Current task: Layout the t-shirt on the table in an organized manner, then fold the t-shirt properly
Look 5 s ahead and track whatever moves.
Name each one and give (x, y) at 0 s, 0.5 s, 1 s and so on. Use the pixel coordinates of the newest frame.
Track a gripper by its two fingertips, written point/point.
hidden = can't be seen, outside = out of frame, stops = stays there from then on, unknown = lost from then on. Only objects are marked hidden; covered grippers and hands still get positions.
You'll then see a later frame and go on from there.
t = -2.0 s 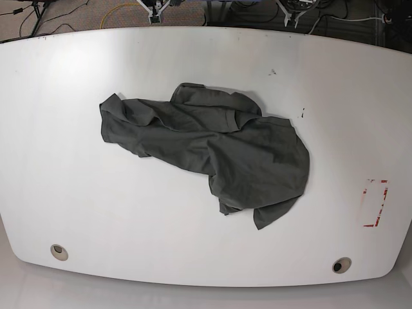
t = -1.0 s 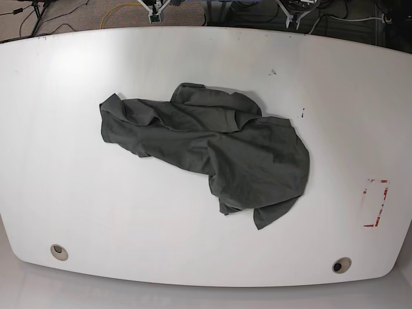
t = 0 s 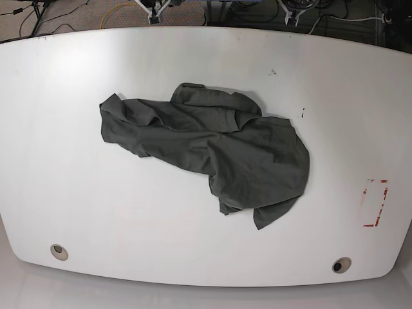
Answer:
robot's left gripper: (291, 4)/(285, 3) (291, 5)/(285, 4) (291, 5)/(285, 4) (297, 5)/(291, 4) (303, 6)/(297, 5) (321, 7)/(314, 6) (342, 10)/(335, 9) (368, 29)/(361, 29) (372, 68)/(364, 68) (365, 94)/(358, 94) (378, 109)/(361, 110)
robot's right gripper: (170, 9)/(160, 9) (170, 7)/(160, 8) (171, 5)/(160, 5) (172, 4)/(161, 5) outside outside outside/(137, 0) (146, 15)/(132, 15) (145, 59)/(131, 59) (159, 98)/(133, 101) (180, 127)/(156, 137)

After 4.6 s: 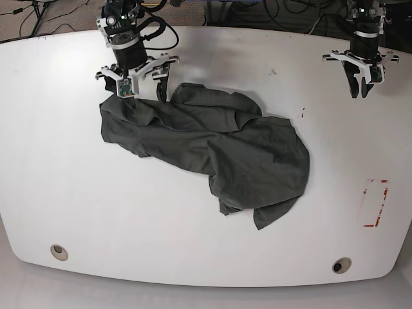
dark grey t-shirt: (223, 144) (223, 144) (223, 144) (223, 144) (223, 144) (223, 144) (222, 144) (220, 146) (216, 149) (217, 162) (215, 173)
robot's left gripper: (365, 98)/(358, 98) (377, 109)/(360, 111) (377, 109)/(361, 111) (377, 109)/(361, 111) (377, 109)/(361, 111) (378, 110)/(361, 111) (377, 110)/(360, 111) (376, 110)/(359, 111) (324, 109)/(306, 105) (282, 112)/(266, 103) (269, 128)/(254, 121)
robot's right gripper: (160, 105)/(135, 108) (192, 131)/(167, 143) (234, 117)/(216, 138) (245, 111)/(231, 132) (244, 122)/(230, 143) (243, 113)/(230, 134) (240, 116)/(235, 124) (232, 129)/(231, 130) (222, 190)/(221, 191) (219, 252)/(217, 253) (217, 266)/(216, 268)

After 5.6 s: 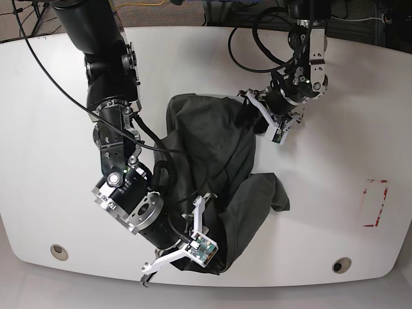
dark grey t-shirt: (212, 180) (212, 183) (219, 183) (237, 221) (261, 244) (255, 207) (243, 154) (240, 134) (241, 128) (245, 126) (247, 125)
robot's left gripper: (254, 131)/(240, 126) (244, 126)/(243, 126) (290, 135)/(289, 135) (347, 189)/(346, 189) (395, 224)/(394, 224) (362, 172)/(361, 172) (342, 101)/(341, 101) (341, 86)/(339, 85) (354, 88)/(331, 77) (371, 93)/(346, 85) (385, 105)/(360, 100)
robot's right gripper: (216, 272)/(215, 274) (210, 276)/(209, 277) (166, 306)/(164, 307) outside outside (102, 262)/(100, 263) (102, 154)/(100, 154) (103, 127)/(102, 127) (109, 121)/(94, 124) (124, 139)/(91, 144) (150, 160)/(120, 163)

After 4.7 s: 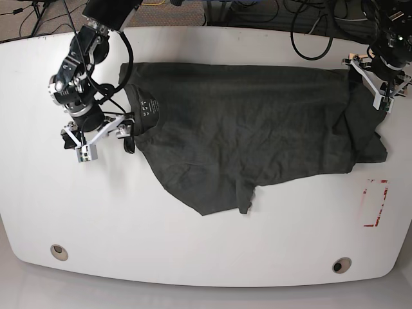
dark grey t-shirt: (247, 125) (247, 125) (247, 125) (247, 125) (248, 124) (248, 124) (248, 124) (248, 124) (248, 126) (251, 132) (245, 160)
robot's left gripper: (379, 100)/(354, 94) (386, 105)/(362, 99) (411, 120)/(387, 119) outside/(405, 138) outside/(407, 142) outside/(395, 154) (391, 157)/(375, 164) (382, 162)/(366, 167) (373, 162)/(372, 162) (394, 178)/(394, 178) (403, 208)/(402, 208)
robot's right gripper: (133, 155)/(100, 160) (154, 160)/(126, 161) (165, 160)/(137, 163) (185, 158)/(160, 162) (171, 158)/(169, 158) (171, 158)/(170, 158) (171, 158)/(170, 158) (171, 157)/(170, 158) (171, 159)/(169, 159) (153, 173)/(152, 174) (121, 208)/(120, 208)

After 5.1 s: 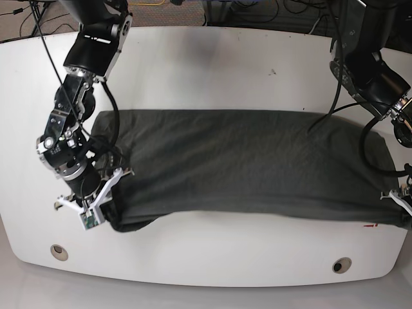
dark grey t-shirt: (243, 166) (237, 238) (230, 246) (207, 226) (204, 175) (206, 151) (207, 148) (207, 144) stops
robot's left gripper: (406, 221)/(405, 221) outside outside (387, 243)/(386, 243) (363, 145)/(362, 144) (361, 118)/(360, 118) (366, 111)/(365, 111) (364, 115)/(363, 115) (372, 122)/(363, 118) (386, 128)/(363, 117) (400, 149)/(376, 141)
robot's right gripper: (114, 220)/(113, 220) (58, 302)/(57, 302) outside (36, 240)/(35, 240) (77, 153)/(75, 154) (91, 121)/(90, 121) (93, 108)/(92, 109) (100, 87)/(99, 87) (108, 74)/(87, 79) (100, 68)/(78, 74) (109, 89)/(86, 94)

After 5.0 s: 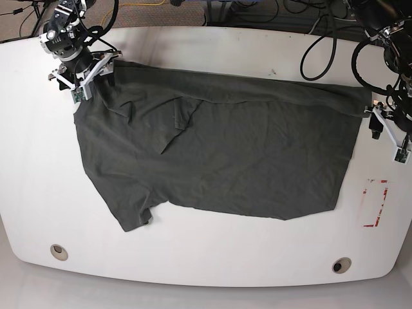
dark grey t-shirt: (208, 142) (208, 142) (208, 142) (208, 142) (207, 140) (208, 137) (210, 136) (210, 136) (211, 135) (211, 134) (209, 120)
robot's left gripper: (400, 149)/(376, 141) (374, 144)/(350, 133) (363, 130)/(341, 121) (360, 127)/(339, 119) (362, 129)/(341, 122) (368, 128)/(347, 120) (370, 128)/(349, 120) (370, 127)/(349, 119) (370, 127)/(349, 119) (367, 112)/(348, 104) (367, 91)/(349, 81)
robot's right gripper: (109, 89)/(86, 94) (109, 111)/(86, 115) (111, 107)/(90, 110) (105, 96)/(101, 97) (101, 80)/(97, 81) (94, 75)/(89, 76) (106, 77)/(75, 85) (117, 68)/(88, 74) (115, 70)/(96, 73) (98, 71)/(90, 73) (91, 63)/(84, 65)

